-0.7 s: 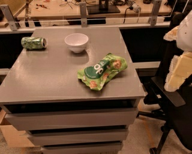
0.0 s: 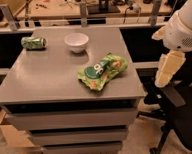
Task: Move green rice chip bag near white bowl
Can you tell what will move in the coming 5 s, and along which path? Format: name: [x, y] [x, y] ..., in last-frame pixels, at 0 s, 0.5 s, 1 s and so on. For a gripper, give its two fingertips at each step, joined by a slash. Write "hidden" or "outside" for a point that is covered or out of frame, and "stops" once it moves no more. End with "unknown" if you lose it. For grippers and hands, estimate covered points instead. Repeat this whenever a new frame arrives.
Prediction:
green rice chip bag: [102, 72] [102, 72] [102, 72] [102, 72] [102, 72] [103, 73] [110, 66] [113, 61] [112, 54] [109, 49] [107, 48]
robot gripper: [152, 38]/[158, 86] [133, 40]/[143, 83] [114, 42]/[128, 80] [108, 49]/[122, 82] [107, 57]/[116, 77] [109, 62]/[113, 71] [116, 54]/[118, 61] [118, 48]/[120, 55] [117, 42]/[119, 48] [113, 37]/[115, 42] [111, 36]/[113, 42]

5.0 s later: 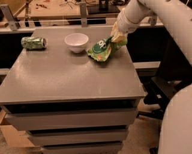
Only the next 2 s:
green rice chip bag: [107, 48] [105, 47] [104, 47] stops
robot gripper: [111, 36]/[113, 42] [110, 36]/[111, 42] [109, 37]/[111, 42] [109, 33]/[112, 46] [110, 21]/[120, 57]

